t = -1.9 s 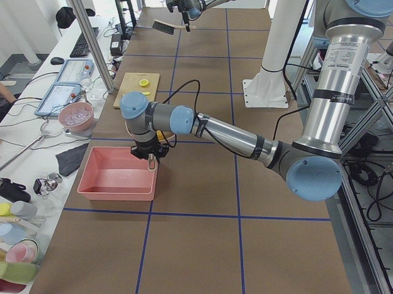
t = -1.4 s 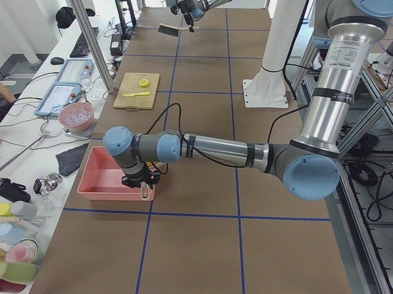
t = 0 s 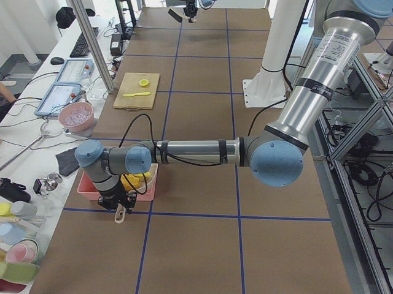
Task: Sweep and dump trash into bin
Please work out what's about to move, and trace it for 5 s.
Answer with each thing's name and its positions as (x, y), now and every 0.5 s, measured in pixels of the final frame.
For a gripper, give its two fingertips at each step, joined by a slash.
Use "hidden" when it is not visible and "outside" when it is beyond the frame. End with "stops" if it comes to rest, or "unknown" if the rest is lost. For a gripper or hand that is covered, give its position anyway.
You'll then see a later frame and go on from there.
beige dustpan: (131, 183) (131, 181) (131, 179) (131, 178) (133, 178) (132, 179) (126, 183) (116, 181) (103, 168) (94, 147) (86, 125)
hand brush with black bristles: (179, 16) (185, 18) (190, 19) (195, 21) (193, 23) (192, 25) (194, 26) (197, 27) stops
yellow corn cob: (133, 173) (132, 169) (132, 165) (131, 161) (136, 161) stops
orange-brown toy potato: (132, 182) (130, 179) (129, 175) (127, 172) (129, 169) (131, 168) (134, 172) (135, 175) stops
yellow toy ginger root: (119, 181) (118, 177) (117, 173) (117, 169) (118, 168) (119, 168) (120, 169) stops
robot's left gripper: (123, 213)/(131, 212) (120, 211)/(128, 210) (119, 206)/(126, 204) (117, 202)/(124, 200) (117, 197)/(124, 195) (116, 197)/(123, 196) (108, 203)/(116, 202) (93, 202)/(102, 201) (85, 189)/(96, 186) (94, 169)/(104, 164) (110, 141)/(118, 137)
robot's right gripper: (190, 22)/(192, 22) (201, 29)/(203, 28) (210, 27)/(211, 25) (214, 21)/(213, 20) (213, 21)/(213, 20) (207, 25)/(208, 23) (211, 24)/(211, 23) (217, 21)/(217, 20) (219, 22)/(218, 20) (217, 23)/(217, 22) (216, 24)/(216, 23)

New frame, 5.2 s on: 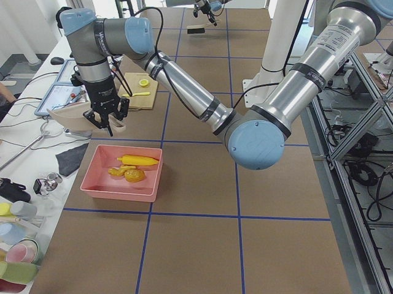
beige dustpan: (82, 116) (115, 105) (148, 93) (175, 87) (184, 95) (192, 104) (198, 108) (201, 109) (204, 109) (206, 111) (207, 112)
robot's left gripper: (113, 133)/(121, 129) (136, 115)/(143, 113) (156, 106)/(163, 105) (174, 106)/(179, 105) (190, 113)/(195, 112) (196, 122)/(201, 121) (199, 126)/(204, 125) (200, 126)/(206, 125) (203, 126)/(208, 125) (204, 126)/(209, 126) (203, 126)/(211, 125)
robot's right gripper: (216, 25)/(216, 23) (216, 26)/(216, 25) (215, 27)/(215, 26) (214, 28)/(214, 26) (214, 28)/(214, 25) (210, 28)/(210, 23) (207, 24)/(206, 18) (202, 16)/(202, 10) (196, 12)/(196, 6) stops

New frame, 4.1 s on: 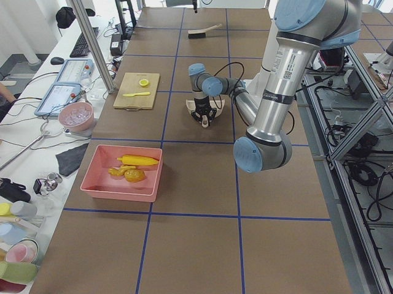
robot's left gripper: (203, 126)/(209, 125) (204, 126)/(210, 126) (202, 126)/(212, 125) (199, 123)/(215, 121) (197, 122)/(213, 120) (176, 133)/(193, 127) (156, 157)/(171, 144) (154, 195)/(166, 175) (155, 223)/(163, 200) (150, 221)/(156, 198) (150, 220)/(156, 198)

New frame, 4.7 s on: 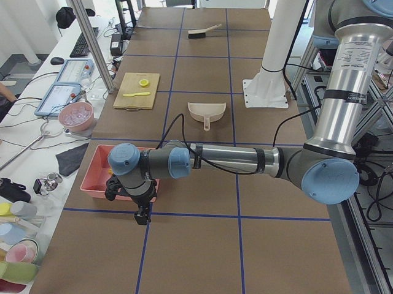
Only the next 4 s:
robot's left gripper: (149, 221)/(155, 198) (150, 220)/(156, 198) (153, 220)/(158, 197) (160, 219)/(165, 197) stops

